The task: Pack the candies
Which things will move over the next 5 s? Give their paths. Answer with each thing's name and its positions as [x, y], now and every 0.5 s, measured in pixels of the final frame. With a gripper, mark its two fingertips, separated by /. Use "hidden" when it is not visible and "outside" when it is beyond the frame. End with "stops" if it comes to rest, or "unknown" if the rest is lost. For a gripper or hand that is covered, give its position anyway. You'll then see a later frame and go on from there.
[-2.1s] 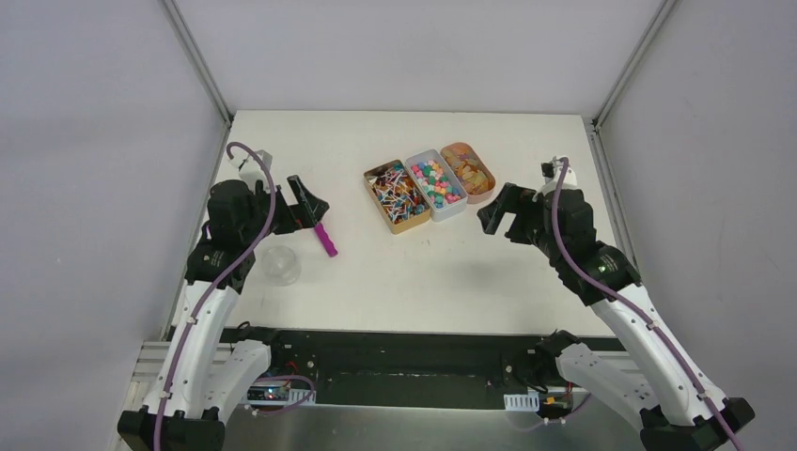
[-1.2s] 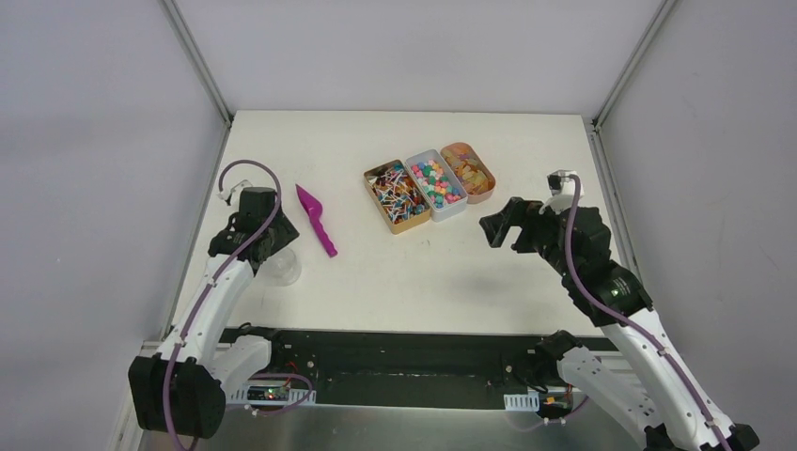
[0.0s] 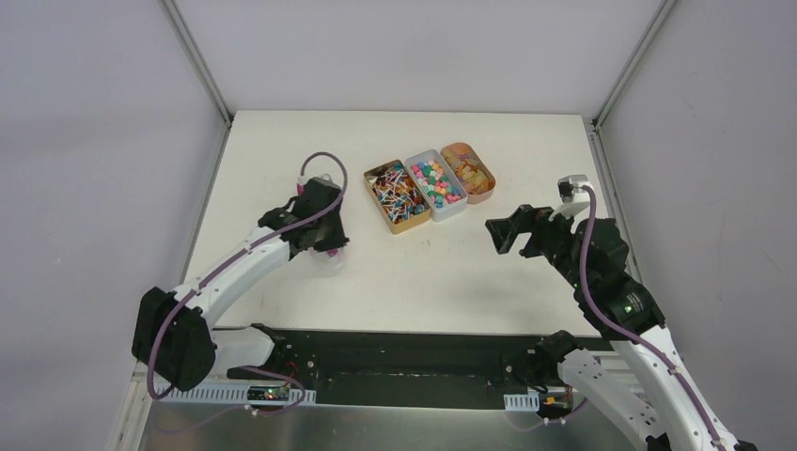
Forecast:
clear plastic jar: [327, 258] [377, 269] [387, 268] stops
magenta scoop: [315, 218] [315, 218] [315, 218] [315, 218] [315, 218] [315, 218] [311, 223] [316, 219] [325, 225] [331, 231] [332, 233]
robot's left gripper: [344, 242]/[344, 242] [402, 267]/[407, 268] [391, 254]/[427, 261] [325, 197]/[360, 190] [289, 191]/[309, 180] [305, 204]/[315, 197] [311, 199]/[311, 199] [313, 195]/[314, 194] [324, 190]/[324, 190] [328, 205]/[328, 204] [327, 208]/[328, 207]
robot's right gripper: [488, 220]/[523, 216] [496, 221]/[532, 219] [498, 222]/[534, 220] [495, 225]/[530, 222] [488, 228]/[522, 222] [479, 232]/[511, 226] [474, 231]/[504, 224] [460, 215]/[488, 205] [414, 214]/[440, 186] [367, 255]/[380, 216] [339, 273]/[343, 241]

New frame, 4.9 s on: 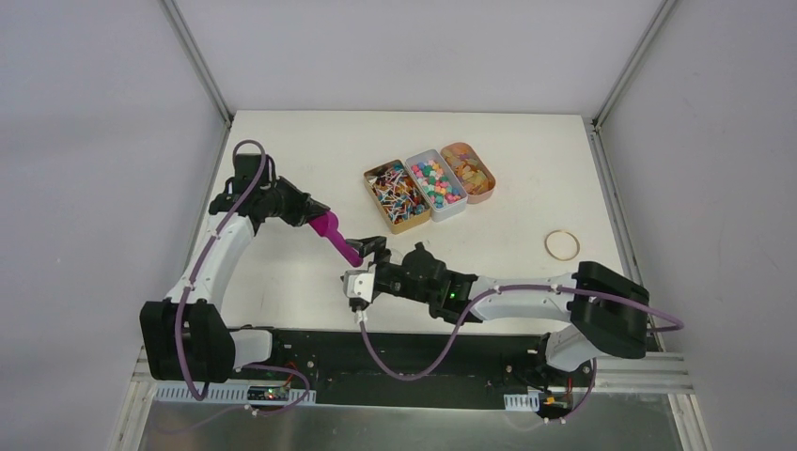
magenta scoop: [333, 233] [330, 233] [334, 223] [343, 207] [395, 195] [434, 188] [429, 194] [425, 191] [420, 198] [415, 202] [410, 204]
robot's left gripper: [328, 207]/[328, 207] [326, 208]/[326, 207] [319, 217]/[324, 204] [303, 215]/[320, 184] [286, 205]/[313, 184] [304, 198]/[327, 185] [321, 158]/[339, 145] [346, 167]/[360, 158] [353, 166]/[364, 158] [358, 172]/[366, 165] [362, 173]/[369, 167]
robot's right gripper: [341, 275]/[345, 241] [336, 261]/[339, 240] [337, 248]/[339, 240] [355, 228]/[359, 220] [416, 202]/[423, 195] [438, 188]/[446, 182] [429, 186]/[437, 181] [422, 186]/[430, 181] [419, 194]/[426, 189] [414, 199]/[421, 194] [415, 210]/[421, 205]

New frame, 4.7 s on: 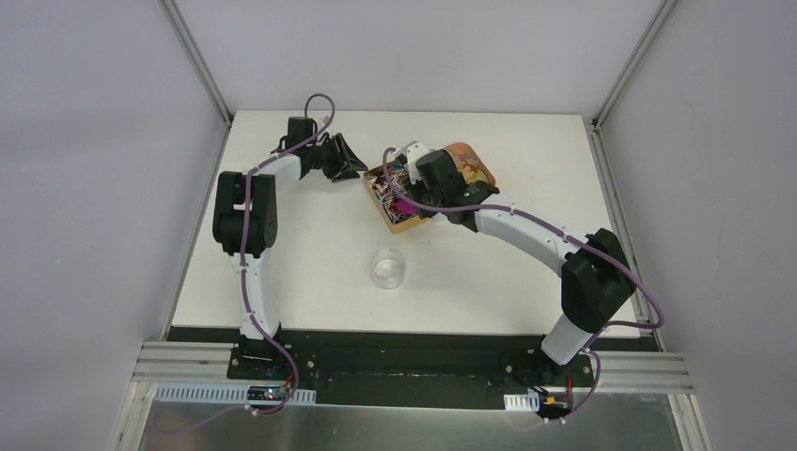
magenta scoop: [411, 203] [409, 205] [408, 206] [408, 206] [411, 205] [417, 193] [416, 195] [413, 220] [417, 244] [416, 260] [413, 260]
robot's left gripper: [360, 172]/[367, 166] [362, 173]/[369, 167] [362, 173]/[369, 167] [362, 173]/[369, 166] [362, 173]/[370, 166] [363, 174]/[371, 166] [358, 179]/[372, 166] [335, 186]/[359, 171] [315, 221]/[344, 211] [310, 227]/[341, 219] [306, 228]/[337, 219]
robot's right gripper: [415, 204]/[422, 200] [415, 214]/[421, 210] [414, 215]/[420, 210] [414, 216]/[420, 211] [419, 217]/[425, 212] [430, 213]/[437, 208] [440, 213]/[446, 206] [436, 238]/[442, 229] [447, 258]/[450, 249] [441, 272]/[444, 262] [438, 272]/[440, 263]

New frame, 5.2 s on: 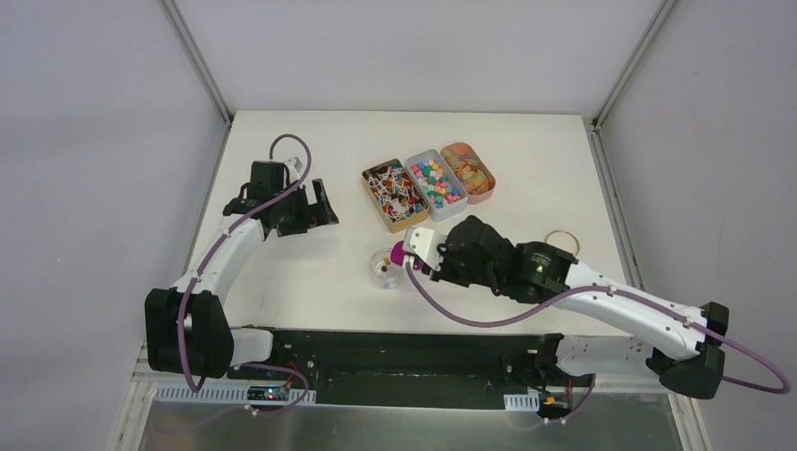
magenta scoop: [412, 257] [415, 209] [413, 199] [412, 202] [404, 204] [398, 203] [394, 201] [394, 204] [401, 199] [411, 183] [418, 191]
robot's left gripper: [308, 227]/[338, 219] [330, 198]/[351, 186] [342, 173]/[357, 161] [356, 171]/[366, 162] [362, 176]/[368, 169] [364, 178]/[370, 172] [365, 180]/[371, 174] [364, 181]/[372, 172] [362, 182]/[372, 171] [352, 174]/[370, 159] [336, 169]/[360, 156]
robot's right gripper: [438, 265]/[441, 256] [433, 219]/[439, 211] [423, 205]/[430, 199] [419, 207]/[425, 201] [414, 207]/[420, 202] [405, 206]/[411, 201] [408, 217]/[414, 212] [409, 219]/[415, 215] [416, 215]/[422, 210] [430, 212]/[436, 207] [447, 218]/[453, 211]

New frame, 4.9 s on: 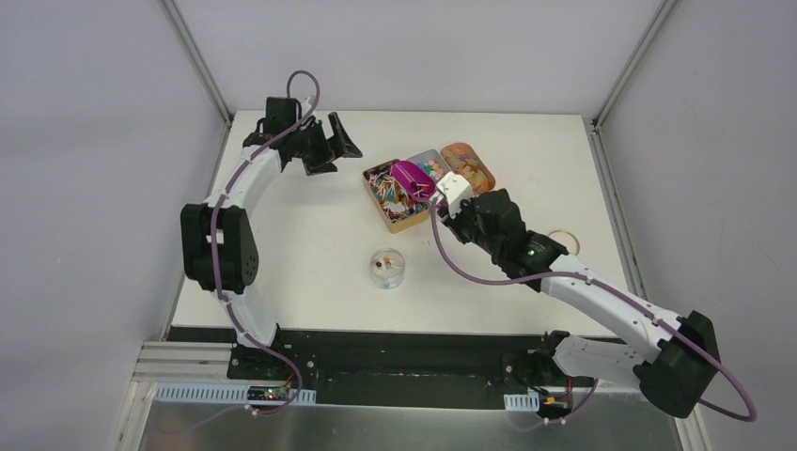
magenta scoop: [420, 186] [409, 229] [408, 258] [410, 261] [410, 255] [412, 230] [405, 213] [394, 207] [403, 200] stops
robot's left gripper: [338, 166]/[362, 152] [315, 194]/[344, 184] [297, 203]/[329, 194] [297, 204]/[329, 195] [297, 204]/[328, 196] [305, 204]/[332, 197] [332, 194]/[352, 185] [368, 202]/[381, 195] [367, 201]/[383, 191] [349, 165]/[365, 153] [354, 174]/[368, 163]
robot's right gripper: [445, 214]/[451, 208] [446, 250]/[449, 242] [449, 269]/[451, 260] [451, 271]/[452, 262] [456, 268]/[457, 259] [444, 246]/[448, 237] [430, 229]/[435, 222] [415, 219]/[421, 212] [414, 204]/[421, 198] [423, 203]/[430, 198] [415, 200]/[421, 194]

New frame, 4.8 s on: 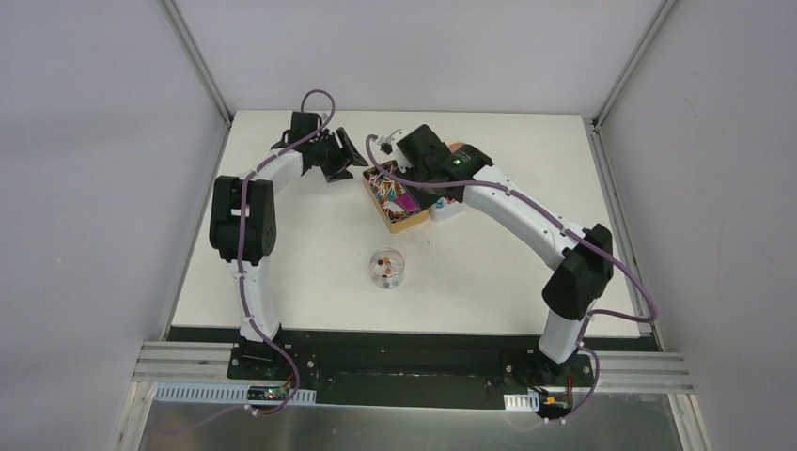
magenta scoop: [411, 197] [403, 201] [402, 203] [398, 203] [395, 194] [398, 185] [406, 183] [412, 198] [411, 233] [411, 254] [413, 258]
robot's left gripper: [354, 173]/[368, 162] [359, 176]/[371, 167] [364, 180]/[373, 171] [364, 181]/[375, 171] [364, 178]/[377, 166] [360, 165]/[376, 152] [354, 152]/[371, 140] [336, 176]/[362, 166] [322, 197]/[351, 190] stops
robot's right gripper: [418, 201]/[425, 195] [410, 203]/[416, 198] [410, 216]/[416, 211] [409, 217]/[415, 212] [415, 218]/[421, 213] [416, 210]/[423, 205] [427, 212]/[433, 206] [446, 222]/[452, 215] [455, 258]/[458, 249] [455, 270]/[456, 261] [459, 271]/[459, 262]

